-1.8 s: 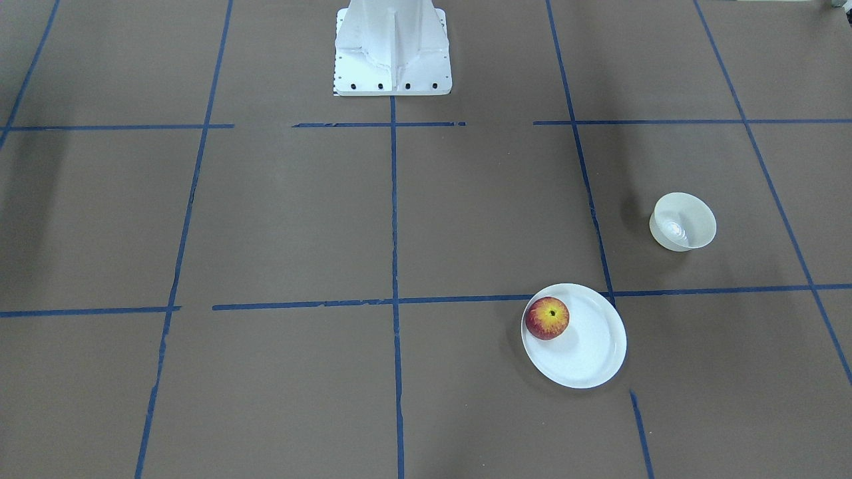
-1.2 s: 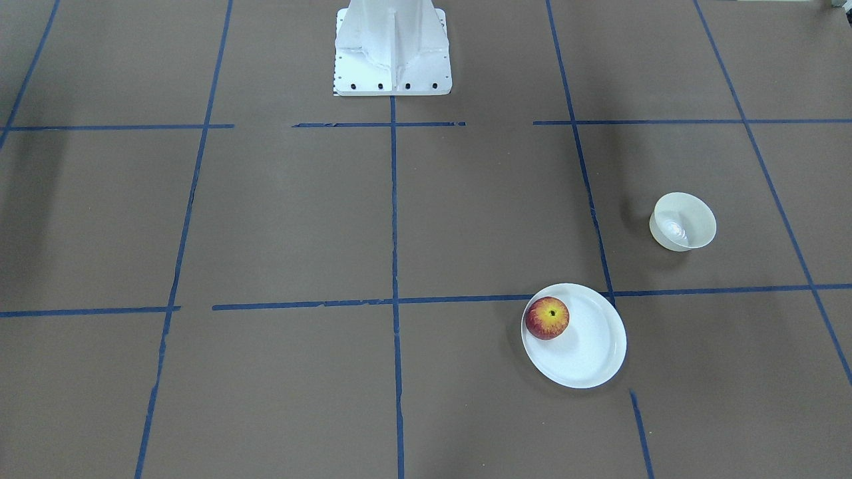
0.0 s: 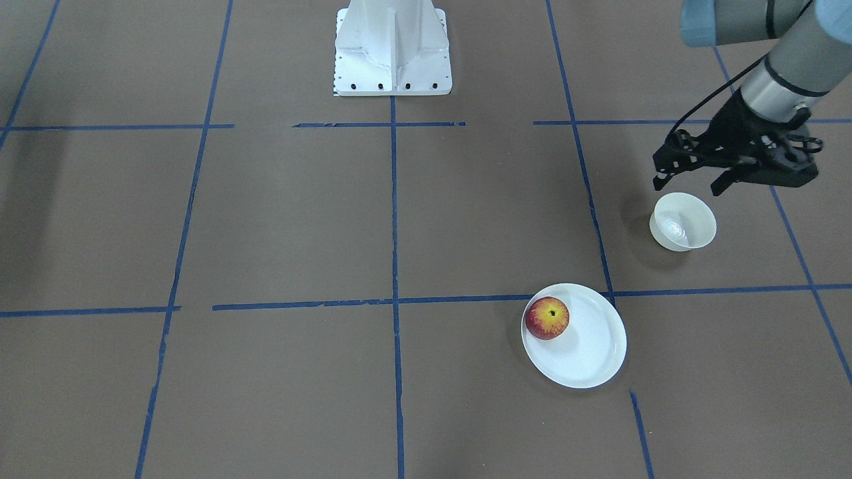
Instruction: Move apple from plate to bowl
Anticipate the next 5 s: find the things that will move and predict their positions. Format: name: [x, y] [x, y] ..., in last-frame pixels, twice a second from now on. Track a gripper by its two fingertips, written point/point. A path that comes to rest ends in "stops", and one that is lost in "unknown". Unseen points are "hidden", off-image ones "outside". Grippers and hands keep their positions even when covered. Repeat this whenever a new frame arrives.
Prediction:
red apple: [547, 318] [547, 318] [547, 318] [547, 318] [547, 318] [554, 320] [573, 322] [615, 287] [647, 259] [673, 236] [700, 212]
robot's left gripper: [713, 193]/[660, 187] [635, 236]/[584, 236] [596, 292]/[546, 295] [575, 314]/[527, 317] [571, 318]/[524, 320] [563, 317]/[525, 319] [585, 321]/[547, 323] [626, 286]/[586, 286] [686, 238]/[650, 236] [711, 212]/[677, 212] [712, 212]/[679, 212]

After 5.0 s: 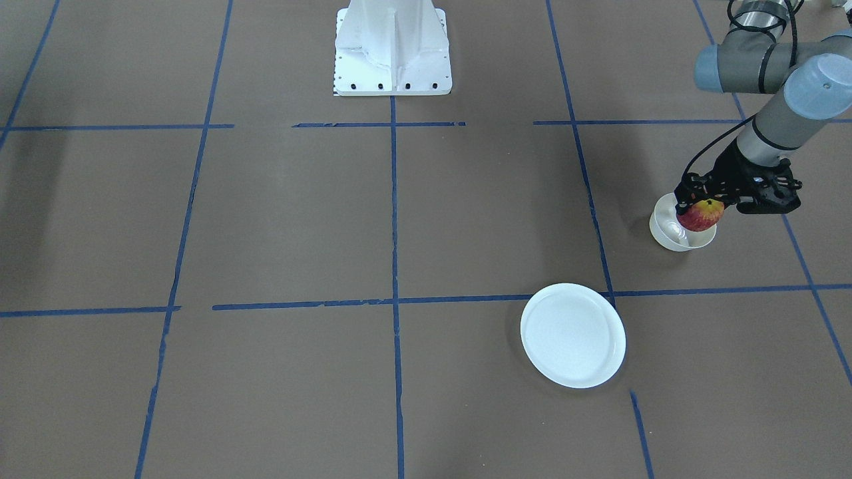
red apple: [700, 212] [697, 214] [695, 220] [693, 226] stops
robot's left gripper: [712, 212]/[679, 213] [710, 215]/[676, 215] [706, 216]/[673, 216] [712, 215]/[669, 214] [709, 208]/[666, 205] [796, 207]/[741, 197] outside/[840, 180] outside outside stops

